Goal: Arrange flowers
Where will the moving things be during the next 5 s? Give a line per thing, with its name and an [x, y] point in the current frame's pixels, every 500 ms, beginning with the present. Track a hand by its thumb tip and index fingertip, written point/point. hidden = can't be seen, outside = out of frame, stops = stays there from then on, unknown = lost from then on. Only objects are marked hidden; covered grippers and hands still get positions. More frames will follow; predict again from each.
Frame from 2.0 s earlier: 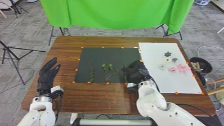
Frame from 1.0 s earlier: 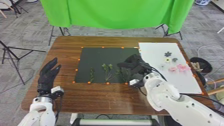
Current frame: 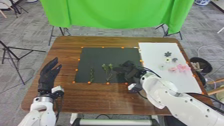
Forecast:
pale grey-white flower: [162, 67] [162, 67] [162, 67] hidden hidden hidden [119, 61] hidden hidden hidden hidden
left robot hand: [61, 65]/[57, 58] [61, 65]/[57, 58] [61, 66]/[57, 59] [62, 69]/[60, 65] [61, 69]/[60, 65] [51, 69]/[51, 64] [45, 73]/[45, 69] [48, 72]/[47, 68] [52, 70]/[52, 66] [56, 68]/[56, 64] [57, 69]/[57, 64]
right robot hand: [113, 69]/[120, 66] [113, 64]/[121, 62] [145, 59]/[153, 51] [152, 71]/[160, 64] [160, 73]/[161, 69] [161, 72]/[155, 68] [117, 61]/[114, 60] [78, 70]/[75, 67] [78, 73]/[76, 70] [79, 76]/[77, 72] [81, 77]/[78, 74]

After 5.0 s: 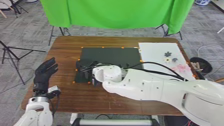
left robot hand: [57, 69]/[57, 64] [57, 69]/[57, 65] [57, 70]/[57, 66] [57, 70]/[57, 66] [56, 71]/[56, 66] [55, 73]/[55, 69] [55, 75]/[55, 71] [56, 75]/[55, 71] stops
right robot hand: [81, 77]/[78, 74] [81, 77]/[78, 74] [81, 73]/[78, 69] [82, 68]/[79, 64] [84, 58]/[81, 53] [110, 49]/[111, 38] [147, 52]/[154, 41] [166, 63]/[175, 55] [171, 71]/[179, 63] [171, 71]/[176, 65] [171, 71]/[173, 67]

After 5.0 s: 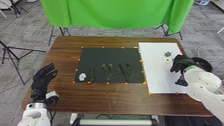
small pink flower: [173, 69] hidden [132, 52] [111, 57] [91, 62] [90, 63] [90, 64] stops
left robot hand: [57, 74]/[57, 71] [55, 74]/[56, 71] [54, 69]/[52, 66] [56, 67]/[54, 63] [58, 65]/[56, 60] [58, 64]/[55, 58] [61, 64]/[58, 59] [59, 65]/[57, 59] [60, 65]/[57, 59] [60, 64]/[58, 59] [60, 66]/[57, 61]
right robot hand: [171, 71]/[173, 67] [168, 65]/[170, 61] [132, 54]/[133, 49] [112, 59]/[111, 54] [92, 64]/[89, 59] [91, 65]/[87, 59] [92, 66]/[87, 61] [93, 66]/[88, 58] [115, 54]/[115, 45] [138, 43]/[142, 33] [155, 48]/[163, 39]

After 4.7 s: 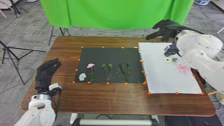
large pink flower: [183, 68] [183, 68] [183, 68] [166, 64] [150, 60] [134, 57] [123, 59] [111, 62] [105, 62] [103, 62] [101, 64]
left robot hand: [60, 64]/[58, 59] [59, 67]/[57, 62] [58, 70]/[55, 65] [59, 70]/[56, 65] [59, 70]/[56, 65] [59, 70]/[56, 65] [60, 69]/[57, 64] [61, 69]/[58, 64] stops
right robot hand: [147, 38]/[153, 28] [161, 54]/[169, 46] [175, 71]/[184, 64] [160, 66]/[167, 61] [146, 61]/[151, 58] [132, 58]/[135, 55] [120, 60]/[123, 58] [108, 63]/[111, 60] [102, 63]/[104, 60] [100, 62]/[103, 59] [99, 63]/[104, 59]

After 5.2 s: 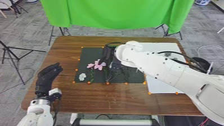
right robot hand: [99, 63]/[104, 59] [98, 58]/[104, 50] [86, 51]/[96, 48] [89, 59]/[97, 60] [95, 53]/[100, 56] [118, 55]/[124, 55] [142, 57]/[148, 54] [161, 59]/[167, 54] [164, 62]/[167, 58] [160, 61]/[163, 57] [147, 51]/[150, 48]

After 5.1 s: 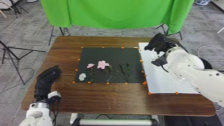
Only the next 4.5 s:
cream flower with dark centre: hidden hidden [114, 63] [113, 66] [111, 66] stops
left robot hand: [61, 71]/[58, 66] [58, 71]/[55, 65] stops
right robot hand: [145, 49]/[148, 47] [124, 56]/[127, 54] [112, 62]/[115, 60] [111, 65]/[115, 63] [108, 64]/[114, 61] [107, 62]/[114, 60] [105, 60]/[114, 58] [102, 55]/[110, 57] [101, 59]/[109, 62] [103, 60]/[111, 63]

